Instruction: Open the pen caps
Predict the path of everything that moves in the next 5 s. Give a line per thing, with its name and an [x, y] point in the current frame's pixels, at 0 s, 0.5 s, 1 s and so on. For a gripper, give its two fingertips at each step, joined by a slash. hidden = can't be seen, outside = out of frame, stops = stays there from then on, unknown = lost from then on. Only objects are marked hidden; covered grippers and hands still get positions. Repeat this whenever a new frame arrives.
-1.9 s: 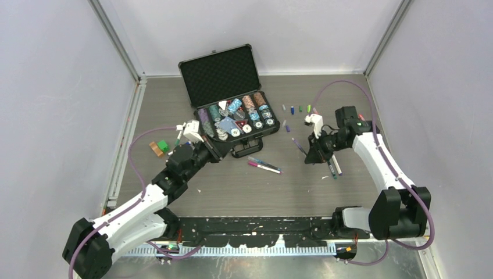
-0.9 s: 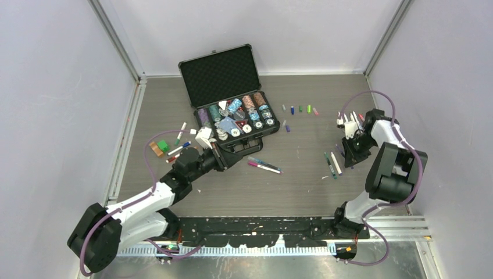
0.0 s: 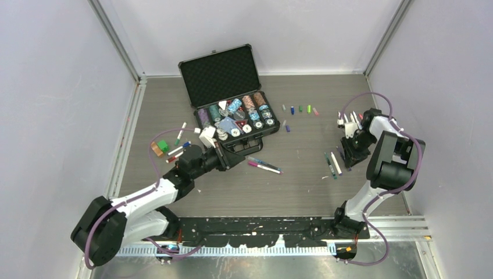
robot's left gripper: [242, 157]/[243, 157] [250, 151]/[251, 151] [272, 139]/[274, 139] [292, 131]/[294, 131] [300, 127]/[302, 127] [295, 125]/[298, 126] [292, 127]/[296, 127] [291, 119]/[296, 119] [260, 129]/[266, 130] [218, 150]/[239, 152] [206, 164]/[225, 164]
robot's right gripper: [347, 166]/[351, 165] [347, 164]/[352, 163] [336, 142]/[341, 141] [330, 143]/[335, 143] [332, 143]/[337, 142] [333, 143]/[338, 142] [332, 143]/[337, 142] [329, 143]/[334, 143] [312, 152]/[316, 148] [292, 167]/[294, 160] [276, 163]/[278, 156]

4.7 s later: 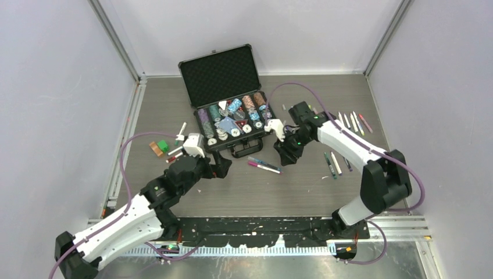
robot's left gripper: [210, 159]/[230, 160] [203, 164]/[222, 164] [202, 165]/[222, 164] [203, 167]/[222, 165] [217, 174]/[231, 168] [232, 165]/[240, 157] [250, 151]/[253, 147] [246, 149]/[250, 146] [247, 150]/[249, 148] stops
robot's right gripper: [282, 164]/[285, 157] [272, 162]/[275, 156] [269, 166]/[271, 162] [268, 164]/[269, 161] [271, 165]/[271, 164] [268, 165]/[268, 165] [263, 169]/[263, 169] [261, 165]/[261, 165] stops

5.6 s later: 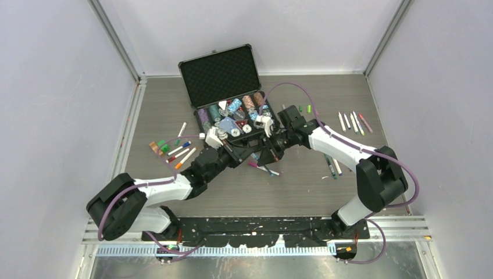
blue pen: [262, 163] [277, 178] [323, 146] [341, 152] [354, 156] stops
clear bluish pen cap: [253, 155] [222, 126] [235, 139] [235, 144] [236, 148] [238, 153] [253, 151] [277, 143] [293, 138] [299, 135] [300, 133]
robot's left gripper: [252, 149]/[252, 149] [218, 124]/[219, 124] [231, 135]/[232, 135] [234, 143]/[234, 143] [234, 145]/[234, 145] [235, 148]/[236, 148] [250, 146]/[251, 146] [281, 141]/[282, 141] [298, 133]/[299, 133] [299, 132]/[301, 133] [298, 126]/[305, 127]
robot's right gripper: [259, 164]/[259, 164] [274, 177]/[274, 177] [322, 146]/[323, 146] [351, 151]/[352, 151] [350, 155]/[353, 155] [349, 155]/[353, 155] [351, 145]/[356, 145] [338, 143]/[342, 143] stops

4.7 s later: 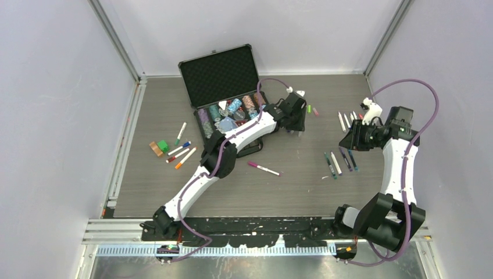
robot's left gripper: [299, 129]/[304, 129] [289, 128]/[297, 129] [254, 127]/[273, 133] [226, 151]/[243, 152] [217, 162]/[232, 158] [217, 165]/[232, 160] [218, 166]/[232, 160] [230, 167]/[240, 159] [244, 158]/[249, 152] [246, 157]/[249, 153] [248, 154]/[248, 154]
robot's right gripper: [340, 144]/[345, 144] [334, 147]/[338, 146] [309, 158]/[313, 152] [282, 173]/[285, 165] [268, 173]/[271, 166] [266, 170]/[269, 165] [267, 168]/[267, 168] [264, 168]/[264, 168] [260, 169]/[260, 169] stops

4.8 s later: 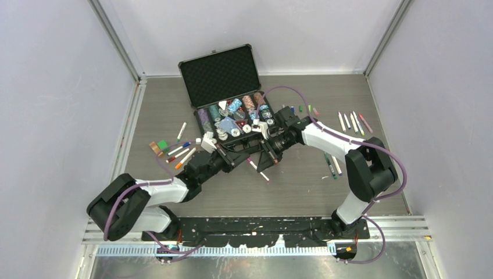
white marker with magenta end: [258, 169] [260, 169] [261, 169] [261, 168] [275, 167] [319, 160] [357, 154] [362, 155] [362, 156] [360, 156] [357, 157]
magenta marker cap: [250, 160] [252, 160] [254, 159] [253, 158] [233, 141] [231, 144] [237, 154] [238, 155] stops
robot's left gripper: [248, 155]/[248, 154] [249, 154]/[250, 153] [252, 154]/[253, 154] [253, 153]/[253, 153] [217, 126]/[218, 125] [231, 141]/[232, 140] [237, 150]/[238, 150] stops
robot's right gripper: [258, 170]/[258, 170] [257, 171]/[259, 169] [258, 171]/[260, 169] [258, 168]/[258, 168] [269, 174]/[269, 173] [322, 150]/[324, 149] [360, 150]/[362, 150] [360, 155]/[362, 154] [359, 155]/[362, 154] [358, 155]/[361, 154] [360, 146]/[364, 145]

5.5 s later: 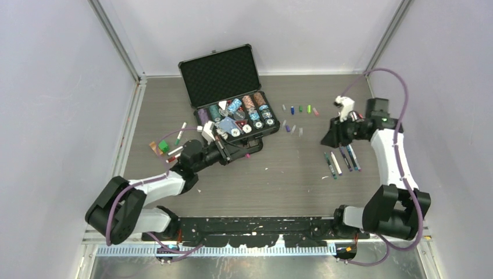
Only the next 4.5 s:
magenta marker cap: [248, 156] [266, 156] [275, 156] [277, 155] [281, 152] [289, 145] [298, 138] [309, 133] [311, 132] hidden
robot's left gripper: [247, 151]/[248, 151] [266, 153]/[267, 152] [275, 151]/[276, 151] [277, 150]/[277, 149] [278, 149]/[278, 149] [273, 151]/[278, 146] [239, 142]/[251, 137] [207, 155]/[225, 153] [199, 162]/[218, 160] [197, 159]/[218, 158]
robot's right gripper: [321, 142]/[326, 139] [285, 155]/[287, 153] [278, 159]/[280, 158] [276, 161]/[278, 160] [274, 157]/[276, 157] [275, 158]/[275, 158] [288, 154]/[289, 154] [313, 138]/[314, 137] [311, 136]/[313, 136] [308, 138]/[312, 137]

